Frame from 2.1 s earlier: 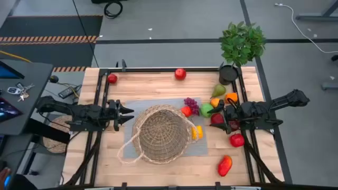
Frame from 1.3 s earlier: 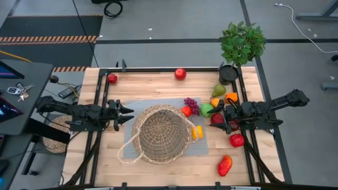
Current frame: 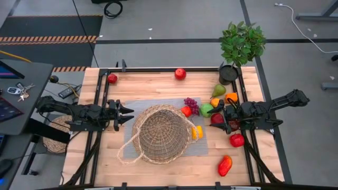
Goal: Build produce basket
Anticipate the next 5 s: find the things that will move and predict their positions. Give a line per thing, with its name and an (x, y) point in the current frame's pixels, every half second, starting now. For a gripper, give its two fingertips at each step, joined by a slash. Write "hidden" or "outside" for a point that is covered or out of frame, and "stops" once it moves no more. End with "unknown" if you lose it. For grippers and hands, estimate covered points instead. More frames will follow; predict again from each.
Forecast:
robot's right gripper: (209, 124)/(207, 113) (209, 124)/(207, 113) (209, 120)/(207, 108) (215, 103)/(215, 92) (215, 104)/(213, 94) (212, 102)/(214, 91) (214, 118)/(215, 107) (212, 121)/(216, 110) (213, 126)/(219, 115) (212, 127)/(217, 115) (218, 132)/(224, 121)

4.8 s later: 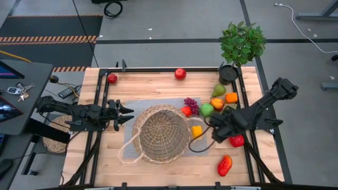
red-orange mango: (225, 166) (225, 166) (225, 166) hidden hidden hidden (225, 166) (224, 165) (222, 163) (216, 161) (209, 159)
robot's right gripper: (215, 130)/(221, 118) (220, 139)/(226, 128) (218, 151)/(224, 139) (210, 162)/(212, 146) (209, 162)/(209, 147) (217, 166)/(215, 150) (230, 172)/(224, 157) (231, 170)/(222, 158) (226, 167)/(220, 158) (219, 165)/(214, 155) (207, 165)/(206, 153)

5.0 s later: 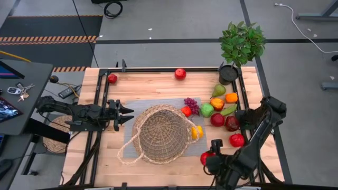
red-orange mango: (209, 159) (196, 154) (184, 146) (178, 129) (176, 122) (173, 124) (169, 129) (165, 131) (161, 130) (157, 129) (155, 127)
robot's right gripper: (207, 165)/(206, 153) (194, 163)/(194, 151) (181, 154)/(181, 141) (173, 136)/(174, 123) (174, 126)/(174, 115) (174, 125)/(173, 117) (166, 130)/(164, 127) (163, 136)/(161, 130) (153, 143)/(152, 131) (150, 141)/(150, 127) (152, 133)/(153, 119)

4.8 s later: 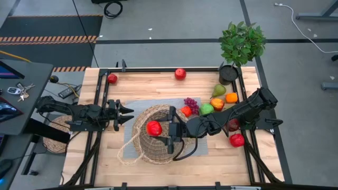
red-orange mango: (154, 128) (157, 124) (159, 121) (161, 119) (160, 126) (159, 133) (159, 137) (158, 133) (156, 128) (158, 130) (156, 134)
robot's right gripper: (150, 136)/(151, 122) (154, 127)/(157, 114) (155, 127)/(158, 114) (157, 125)/(160, 112) (159, 131)/(162, 118) (159, 135)/(161, 124) (158, 139)/(155, 136) (158, 135)/(154, 133) (157, 129)/(152, 123) (161, 137)/(156, 128) (162, 139)/(159, 129)

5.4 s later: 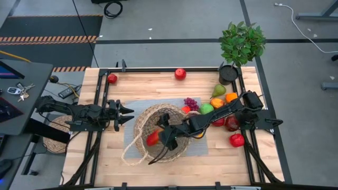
red-orange mango: (155, 137) (157, 143) stops
robot's right gripper: (158, 140)/(154, 125) (160, 133)/(158, 116) (187, 124)/(189, 108) (209, 119)/(215, 106) (214, 135)/(220, 123) (208, 140)/(213, 129) (201, 139)/(206, 126) (195, 138)/(199, 125) (192, 138)/(196, 125) stops

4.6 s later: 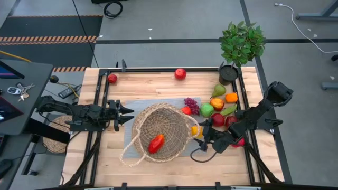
yellow bell pepper: (196, 132) (196, 132) (198, 131) (202, 123) (204, 112) (204, 104) (196, 105) (185, 109) (174, 116) (168, 123) (167, 127)
robot's right gripper: (191, 137)/(195, 124) (192, 137)/(196, 125) (194, 137)/(197, 127) (198, 129)/(200, 118) (199, 117)/(202, 105) (201, 106)/(205, 93) (188, 110)/(192, 96) (175, 119)/(179, 103) (169, 122)/(173, 107) (162, 130)/(165, 116) (163, 133)/(165, 119)

